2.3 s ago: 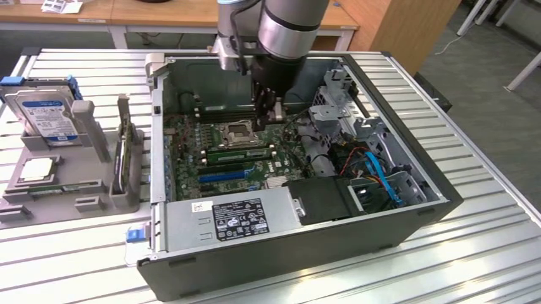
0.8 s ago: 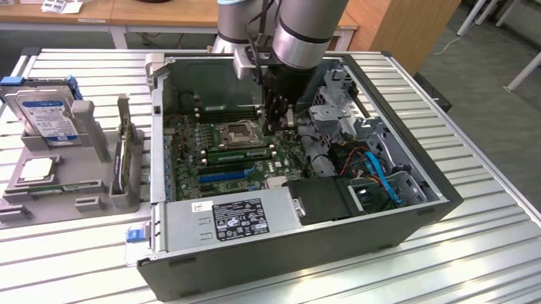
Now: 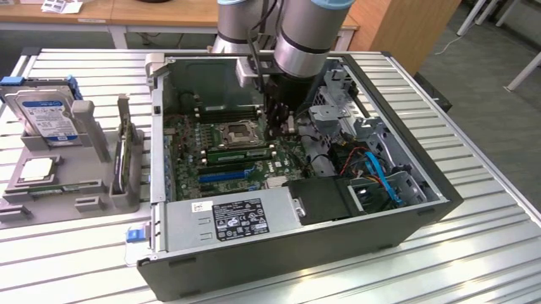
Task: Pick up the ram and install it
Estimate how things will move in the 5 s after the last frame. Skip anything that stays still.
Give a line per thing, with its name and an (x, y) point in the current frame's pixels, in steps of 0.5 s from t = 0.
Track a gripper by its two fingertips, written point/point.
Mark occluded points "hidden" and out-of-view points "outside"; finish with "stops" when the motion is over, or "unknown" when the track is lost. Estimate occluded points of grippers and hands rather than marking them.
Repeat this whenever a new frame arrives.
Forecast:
gripper: (268, 138)/(268, 138) (268, 141)/(269, 141) (266, 144)/(266, 145) (265, 147)/(266, 148) (265, 150)/(265, 151) (265, 150)/(265, 150) (261, 147)/(261, 148) (251, 149)/(251, 149) (242, 149)/(242, 150) (233, 150)/(233, 151) (222, 151)/(222, 152)

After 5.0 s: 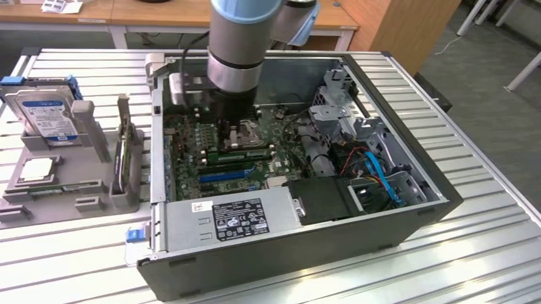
gripper: (222, 151)/(222, 152) (215, 152)/(215, 152) (215, 155)/(215, 155) (214, 157)/(214, 157) (215, 151)/(215, 152) (223, 149)/(223, 149) (234, 147)/(234, 148) (245, 145)/(245, 145) (248, 135)/(248, 135) (250, 126)/(251, 126) (253, 117)/(253, 117)

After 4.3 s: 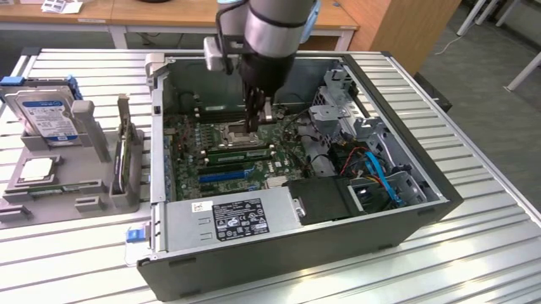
gripper: (249, 130)/(249, 130) (252, 121)/(252, 121) (254, 111)/(254, 111) (256, 105)/(256, 105) stops

